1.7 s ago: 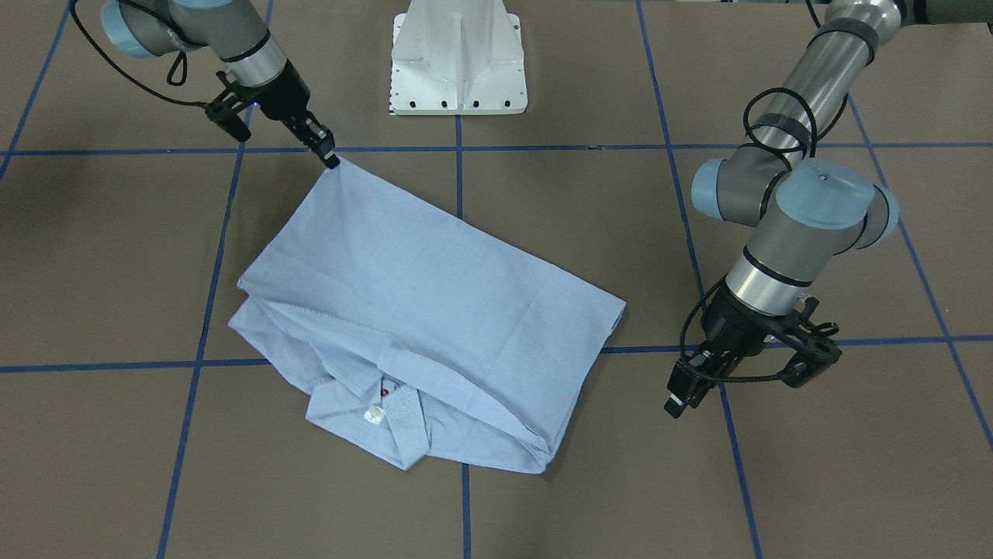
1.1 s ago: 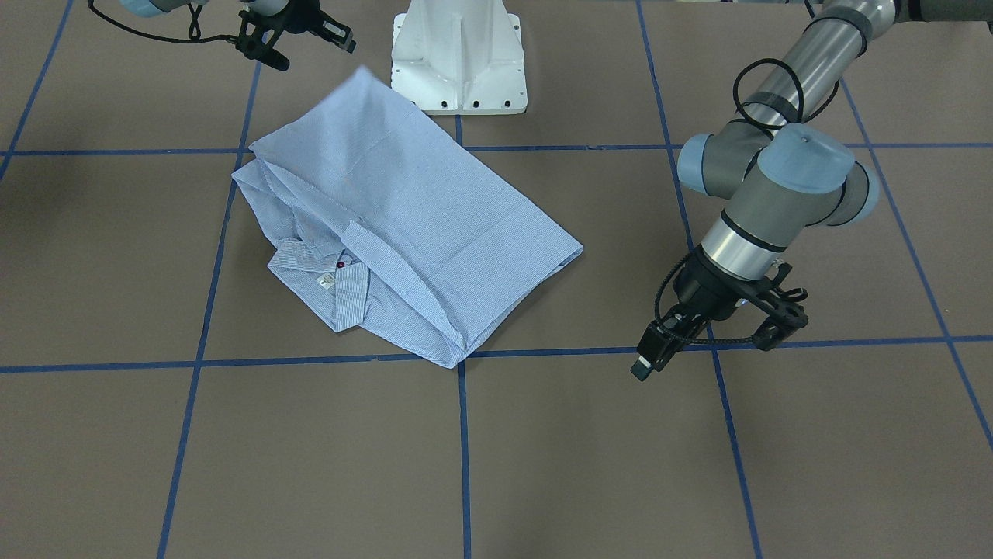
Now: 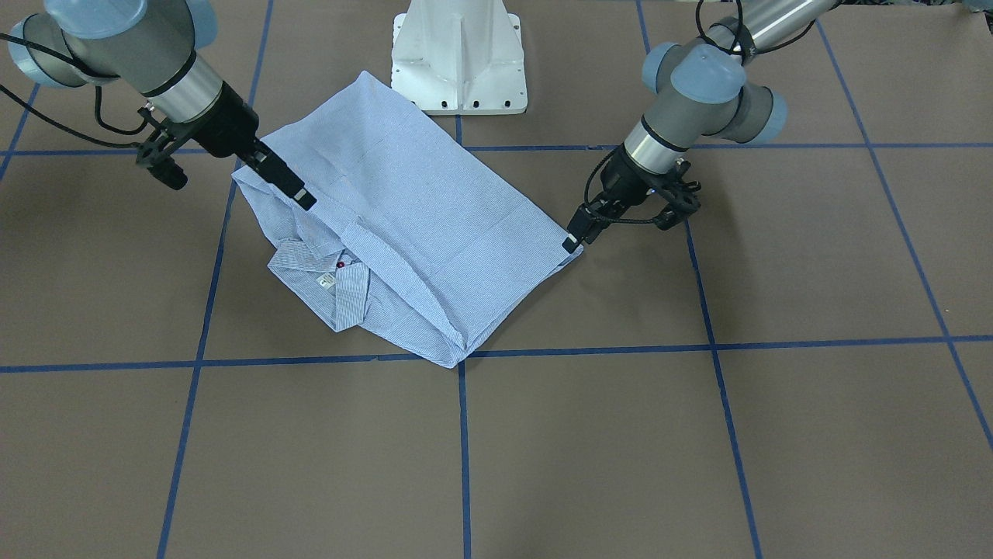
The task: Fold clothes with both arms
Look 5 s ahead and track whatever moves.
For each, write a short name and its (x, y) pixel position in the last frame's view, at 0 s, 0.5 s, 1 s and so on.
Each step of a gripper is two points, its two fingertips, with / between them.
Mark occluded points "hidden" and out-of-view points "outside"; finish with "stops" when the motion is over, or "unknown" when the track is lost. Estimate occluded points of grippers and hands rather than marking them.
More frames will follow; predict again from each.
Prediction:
light blue striped shirt: (396, 227) (396, 227) (396, 227) (396, 227) (396, 227) (396, 227) (396, 227) (396, 227) (396, 227) (402, 231) (418, 242)
robot's left gripper: (577, 239)/(560, 248) (572, 235)/(554, 245) (570, 236)/(553, 244) (567, 238)/(556, 244) (562, 239)/(562, 239) (566, 234)/(557, 240) (571, 232)/(554, 243) (569, 233)/(553, 244) (565, 237)/(556, 242) (563, 242)/(563, 242) (577, 306)/(577, 306)
robot's right gripper: (300, 228)/(273, 208) (291, 256)/(263, 235) (290, 263)/(263, 241) (298, 266)/(271, 244) (300, 267)/(273, 245) stops

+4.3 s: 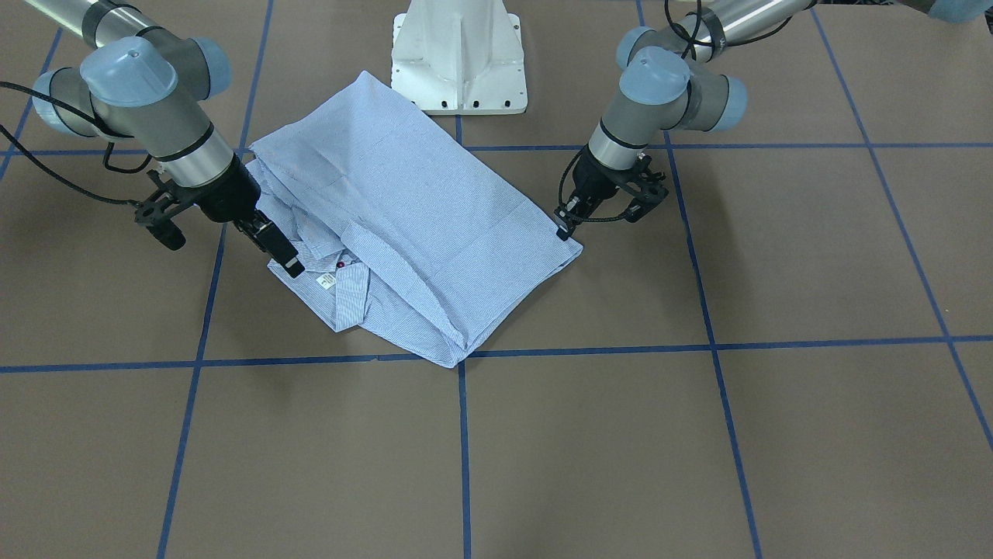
light blue striped shirt: (396, 227) (411, 237) (430, 260) (453, 294) (469, 318) stops
robot's left gripper: (561, 240)/(561, 240) (569, 260)/(569, 260) (590, 382)/(590, 382) (579, 447)/(579, 448) (629, 421)/(595, 430) (699, 383)/(654, 388) (728, 379)/(682, 382) (730, 377)/(684, 381) (730, 377)/(684, 381) (727, 374)/(681, 377) (730, 363)/(683, 365)
robot's right gripper: (299, 274)/(271, 251) (299, 274)/(271, 251) (298, 274)/(271, 251) (309, 272)/(280, 249) (368, 250)/(332, 234) (416, 230)/(367, 224) (435, 216)/(382, 218) (422, 216)/(373, 221) (369, 225)/(318, 230) (351, 226)/(296, 228) (404, 216)/(354, 205)

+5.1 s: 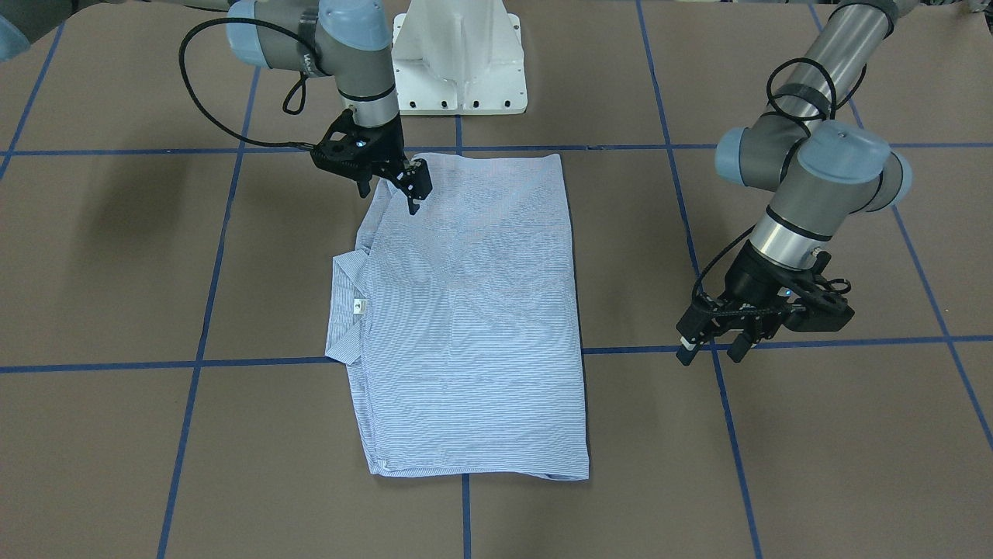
robot's left gripper: (730, 362)/(683, 364) (732, 359)/(685, 362) (729, 357)/(684, 362) (727, 356)/(683, 361) (727, 356)/(684, 362) (726, 355)/(683, 361) (698, 330)/(659, 338) (619, 229)/(590, 237) (584, 176)/(562, 186) (568, 157)/(549, 170) (562, 158)/(544, 172)
robot's right gripper: (413, 213)/(368, 197) (422, 198)/(395, 173) (418, 188)/(397, 162) (417, 185)/(397, 160) (416, 184)/(399, 164) (409, 176)/(407, 174) (409, 169)/(408, 168) stops

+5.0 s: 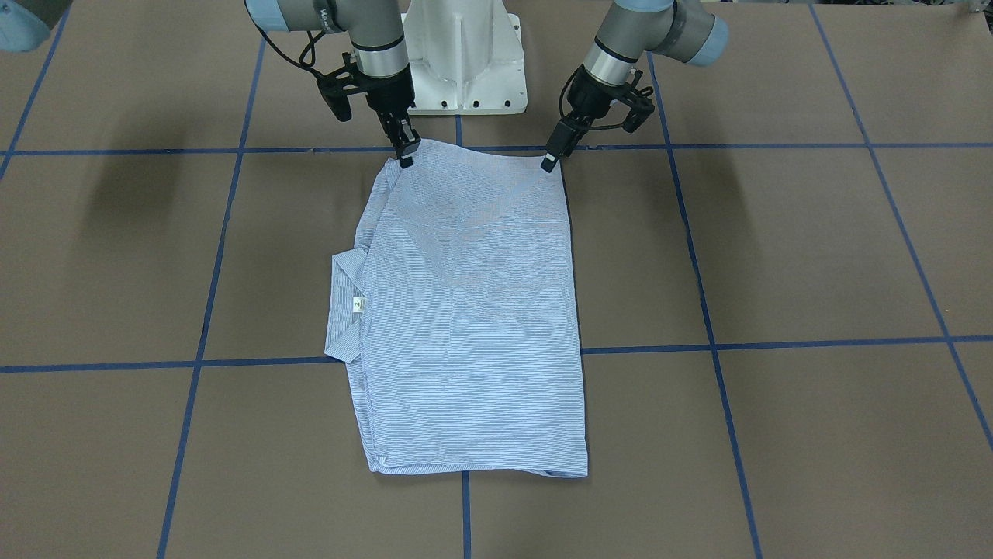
light blue striped shirt: (469, 315) (469, 313) (469, 310) (468, 303) (467, 288) (468, 300) (470, 321) (471, 342) (472, 351) stops
robot's left gripper: (562, 158)/(544, 172) (557, 165)/(545, 175) (549, 170)/(549, 170) (536, 135)/(536, 135) (540, 133)/(540, 133) (570, 214)/(569, 214) (582, 289)/(582, 289) (604, 371)/(603, 372) (661, 412)/(638, 429) (707, 390)/(665, 404) (794, 368)/(740, 360)
robot's right gripper: (407, 167)/(406, 167) (405, 167)/(405, 166) (405, 167)/(404, 166) (401, 150)/(400, 149) (393, 154)/(392, 153) (387, 247)/(386, 246) (403, 338)/(402, 336) (410, 405)/(406, 398) (397, 467)/(366, 426) (346, 480)/(305, 439) (202, 463)/(151, 439)

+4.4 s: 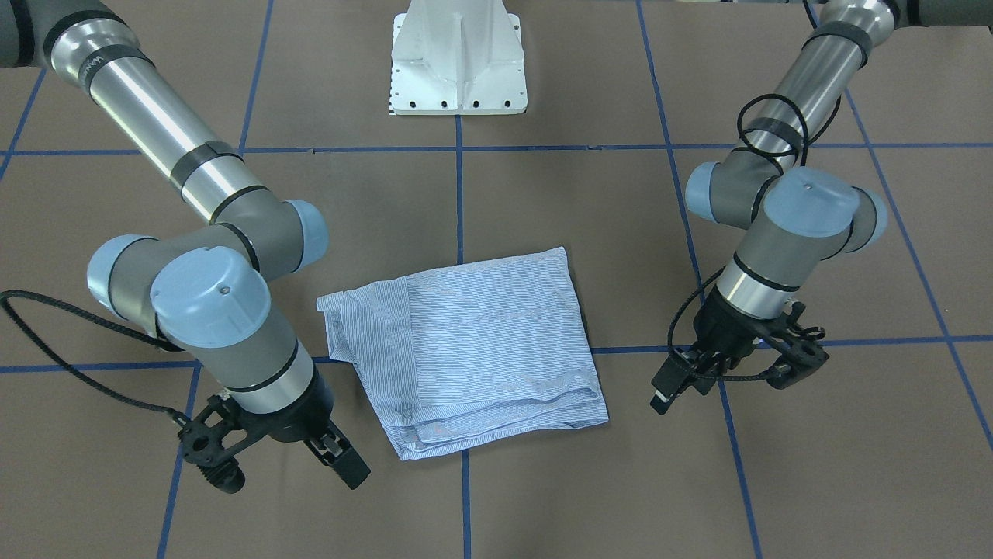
robot's left gripper: (697, 396)/(657, 414) (777, 370)/(725, 365) (914, 359)/(851, 338) outside/(973, 304) outside outside outside outside outside outside outside
robot's right gripper: (361, 481)/(321, 438) (232, 465)/(182, 439) (41, 457)/outside outside outside outside outside outside outside outside outside

